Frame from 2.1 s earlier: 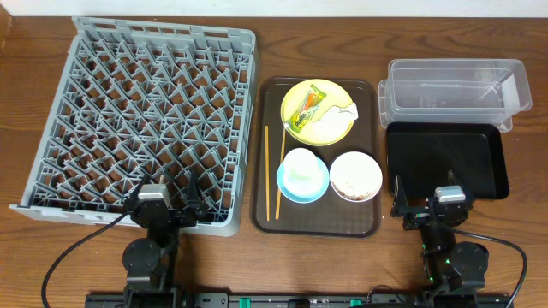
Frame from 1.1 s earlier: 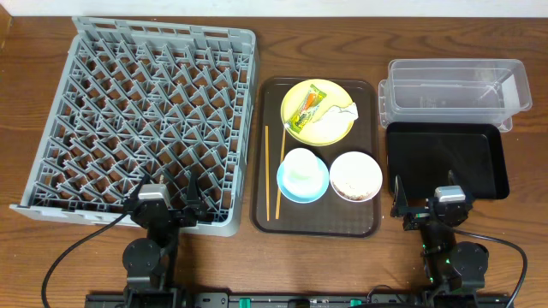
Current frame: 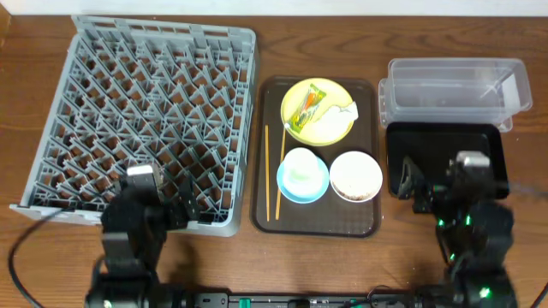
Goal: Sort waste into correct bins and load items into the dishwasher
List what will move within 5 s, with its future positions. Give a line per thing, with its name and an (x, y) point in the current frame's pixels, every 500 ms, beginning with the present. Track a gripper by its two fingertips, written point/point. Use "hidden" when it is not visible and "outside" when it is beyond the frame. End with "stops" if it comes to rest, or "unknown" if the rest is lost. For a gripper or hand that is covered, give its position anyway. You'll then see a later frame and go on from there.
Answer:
crumpled white napkin: (337, 115) (337, 115) (337, 115) (338, 118) (349, 114) (402, 67) (418, 96) (420, 105) stops
yellow-green snack wrapper: (306, 108) (306, 108) (306, 108) (306, 108) (306, 108) (306, 108) (306, 108) (306, 109) (317, 108) (354, 104) (426, 96)
robot's right gripper: (406, 157)/(453, 159) (397, 108)/(447, 97) (333, 85)/(364, 73) (327, 119)/(347, 116) (340, 124)/(340, 124) (425, 44)/(426, 44) (398, 49)/(420, 55) (293, 92)/(320, 96) (305, 113)/(313, 115) (404, 53)/(404, 53) (431, 67)/(450, 90)

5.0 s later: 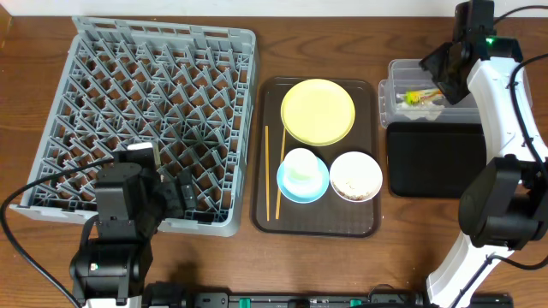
pale pink bowl: (355, 176) (355, 176) (355, 176) (355, 176) (355, 176) (356, 177) (360, 177) (381, 164) (413, 147) (425, 152) (447, 142)
rice and food scraps: (355, 179) (355, 179) (355, 179) hidden hidden hidden hidden hidden hidden (432, 166) (442, 170)
robot's right gripper: (431, 67)/(450, 90) (348, 134)/(374, 129) (334, 182)/(361, 169) (334, 195)/(354, 185) (334, 202)/(348, 194) (339, 203)/(348, 198) (340, 195)/(341, 195) (348, 158)/(348, 158) (415, 137)/(415, 137) (424, 141)/(424, 141) (466, 128)/(466, 128)

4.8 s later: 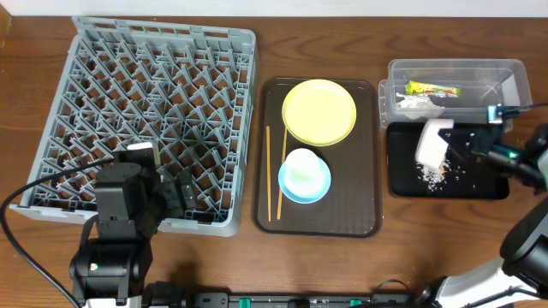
pale pink bowl: (434, 143) (467, 141) (469, 144) (435, 143) (370, 98) (315, 92) (309, 102) stops
white cup: (303, 167) (303, 167) (303, 167) (303, 167) (303, 167) (303, 167) (303, 167) (303, 167) (306, 170) (323, 131) (301, 124)
rice and food scraps: (435, 171) (453, 168) (456, 167) (456, 167) (456, 167) (458, 163) stops
robot's left gripper: (142, 178)/(188, 173) (142, 178)/(188, 173) (142, 178)/(188, 173) (142, 178)/(188, 173) (142, 178)/(188, 173) (142, 178)/(188, 173) (142, 178)/(188, 173) (142, 178)/(188, 173) (142, 178)/(188, 173) (144, 176)/(189, 171) (210, 118)/(237, 116)
robot's right gripper: (440, 132)/(440, 132) (488, 130)/(488, 130) (489, 129)/(489, 129) (449, 133)/(449, 133) (357, 109)/(357, 109) (305, 111)/(305, 111) (294, 127)/(317, 108) (310, 145)/(327, 135) (310, 170)/(314, 169) (336, 127)/(336, 127) (306, 116)/(306, 116)

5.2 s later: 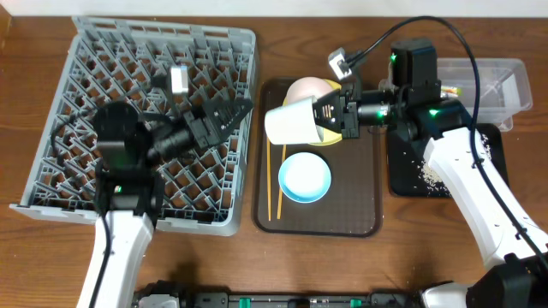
white cup: (294, 122) (296, 121) (299, 120) (299, 120) (298, 120) (269, 109) (214, 100) (170, 122) (152, 158) (162, 175) (171, 177)
robot's left gripper: (236, 105)/(249, 104) (281, 120)/(283, 116) (302, 127)/(300, 129) (301, 122)/(300, 126) (300, 118)/(301, 122) (288, 113)/(292, 121) (210, 100)/(220, 98) (159, 133)/(177, 118) (126, 173)/(150, 156) (150, 178)/(176, 164) (150, 183)/(180, 167)
robot's right gripper: (300, 114)/(300, 114) (297, 109)/(297, 109) (297, 111)/(297, 111) (295, 113)/(295, 113) (294, 111)/(294, 111) (297, 113)/(296, 107) (321, 115)/(329, 113) (342, 134)/(353, 133) (366, 138)/(383, 135) stops

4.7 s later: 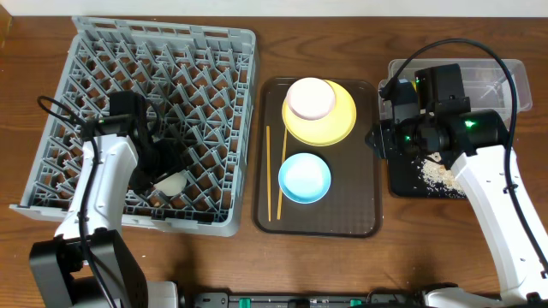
light blue bowl: (304, 178) (304, 178) (304, 178) hidden hidden (302, 178) (302, 178) (302, 178) hidden hidden (259, 129)
robot's left gripper: (153, 182)/(178, 169) (142, 178)/(177, 160) (219, 151)/(259, 155) (310, 174)/(339, 194) (319, 200)/(325, 204) (323, 192)/(331, 198) (323, 196)/(331, 203) (322, 195)/(329, 201) (320, 195)/(326, 200) (317, 199)/(318, 200) (272, 125)/(273, 125)
robot's right gripper: (368, 139)/(385, 136) (367, 140)/(386, 136) (379, 146)/(405, 144) (408, 142)/(443, 146) stops

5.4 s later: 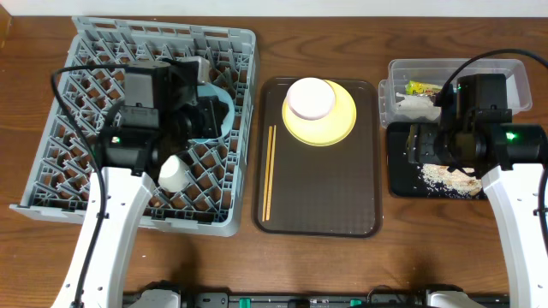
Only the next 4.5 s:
light blue bowl: (208, 113) (206, 86) (204, 76) (179, 91) (172, 104) (170, 112) stops
robot's left gripper: (224, 107)/(225, 107) (221, 84)/(222, 84) (205, 66)/(205, 66) (173, 83)/(173, 82) (161, 110)/(161, 95) (137, 115)/(151, 94) (250, 88)/(284, 99) (306, 102)/(333, 124) (310, 115)/(324, 126) (317, 117)/(318, 117)
robot's right gripper: (409, 145)/(443, 148) (409, 145)/(443, 149) (409, 146)/(443, 150) (408, 146)/(443, 150) (408, 146)/(443, 150) (408, 146)/(443, 150) (423, 151)/(460, 159) (424, 154)/(462, 163) (424, 156)/(462, 165) (424, 159)/(462, 168)

